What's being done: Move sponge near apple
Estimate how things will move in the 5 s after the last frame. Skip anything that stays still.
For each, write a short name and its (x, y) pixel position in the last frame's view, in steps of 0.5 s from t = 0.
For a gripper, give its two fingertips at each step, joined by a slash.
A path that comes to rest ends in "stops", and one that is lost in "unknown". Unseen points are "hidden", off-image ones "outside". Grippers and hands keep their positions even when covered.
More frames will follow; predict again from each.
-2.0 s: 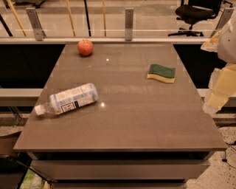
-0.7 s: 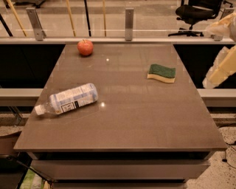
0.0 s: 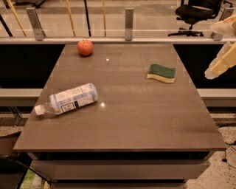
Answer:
robot gripper: (207, 76)/(211, 27) (204, 76)/(212, 36) (199, 76)/(213, 41) (195, 75)/(209, 42) (192, 74)/(204, 43) (190, 74)/(201, 43) (186, 76)/(196, 47) (181, 79)/(190, 51) (176, 82)/(185, 55) (172, 83)/(179, 57) (169, 84)/(176, 60)

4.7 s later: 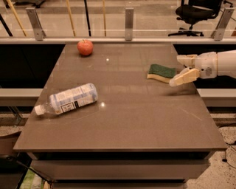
robot gripper: (171, 83)/(178, 58) (168, 84)/(175, 61) (166, 85)/(171, 64) (164, 85)/(169, 66) (162, 82)/(167, 66) (160, 80)/(165, 67) (160, 79)/(164, 67) (160, 79)/(164, 67) (160, 79)/(164, 67) (160, 79)/(164, 67) (162, 77)/(166, 65)

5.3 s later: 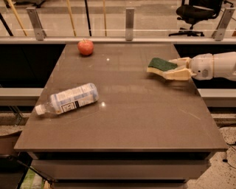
green and yellow sponge: (162, 67) (162, 66) (161, 64) (158, 56) (152, 48) (142, 44) (135, 42) (128, 43) (121, 45) (114, 46) (109, 48)
robot gripper: (163, 75)/(169, 63) (163, 73)/(168, 61) (162, 72)/(168, 59) (159, 63)/(165, 52) (153, 56)/(159, 44) (143, 51)/(150, 39) (136, 49)/(143, 38) (129, 50)/(137, 39) (122, 51)/(129, 41) (115, 52)/(122, 42) (111, 54)/(117, 44)

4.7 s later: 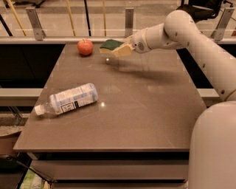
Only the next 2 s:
green and yellow sponge: (111, 47) (108, 49) (105, 51) (104, 53) (103, 54)
robot gripper: (112, 53)/(119, 43) (110, 55)/(116, 45) (107, 57)/(113, 47) (106, 58)/(112, 48) (104, 59)/(110, 49)

